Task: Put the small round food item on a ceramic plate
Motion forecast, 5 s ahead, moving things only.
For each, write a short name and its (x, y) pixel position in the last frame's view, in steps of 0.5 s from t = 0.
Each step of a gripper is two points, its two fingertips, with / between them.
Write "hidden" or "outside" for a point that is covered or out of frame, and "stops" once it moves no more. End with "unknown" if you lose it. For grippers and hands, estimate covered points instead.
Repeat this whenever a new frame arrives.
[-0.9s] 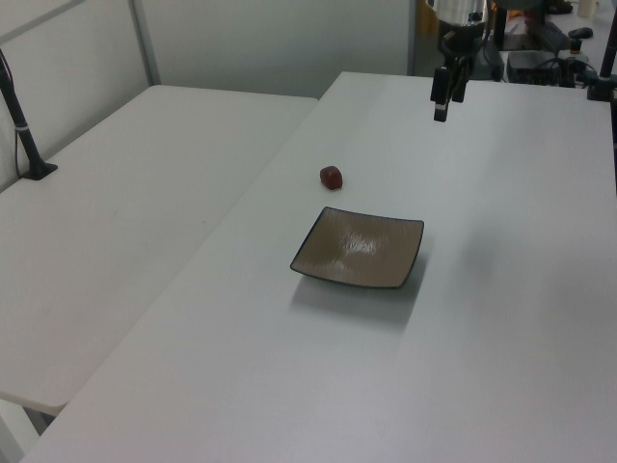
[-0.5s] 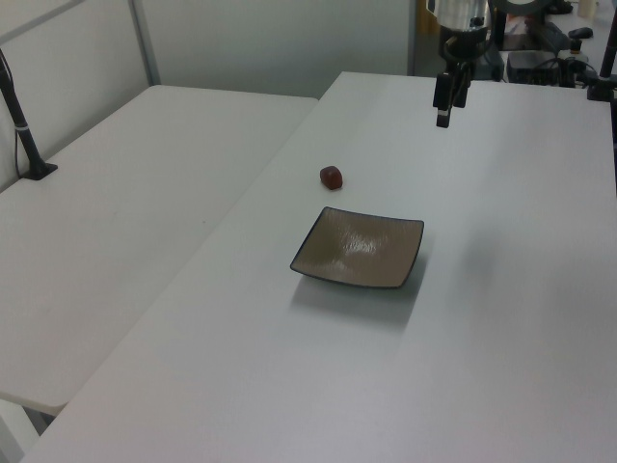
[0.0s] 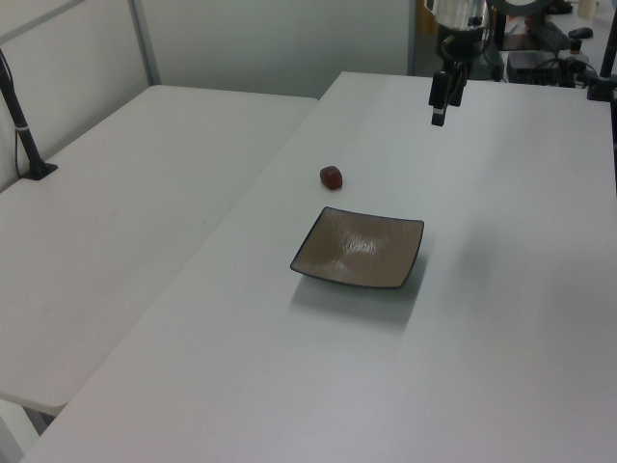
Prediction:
small reddish-brown round food item: (331, 177) (331, 177) (331, 177) (331, 177) (331, 177) (332, 177) (330, 167) (326, 163) (330, 183) (338, 219) (354, 250)
gripper: (453, 107)/(438, 125) (423, 112)/(399, 126) (381, 107)/(350, 112) (360, 135)/(328, 142) (352, 158)/(321, 168) (346, 173)/(322, 181) (335, 171)/(327, 174) (326, 160)/(318, 162) (332, 183)/(324, 187) (340, 219)/(331, 225) (357, 234)/(335, 253)

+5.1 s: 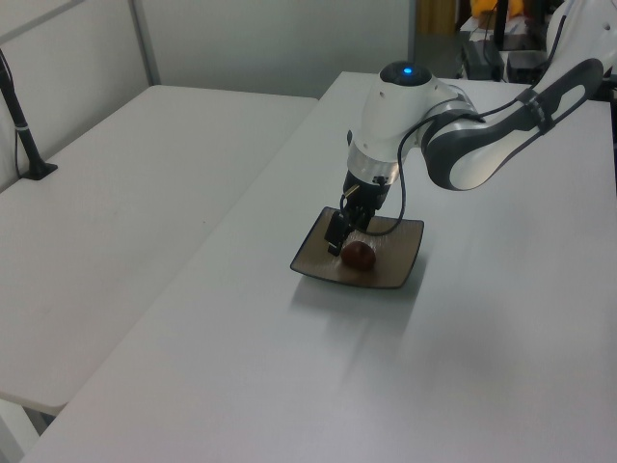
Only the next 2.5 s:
gripper: (359, 231)/(334, 253) (376, 211)/(355, 236) (432, 154)/(425, 180) (458, 126)/(448, 144) (462, 110)/(452, 126) (471, 105)/(462, 123)

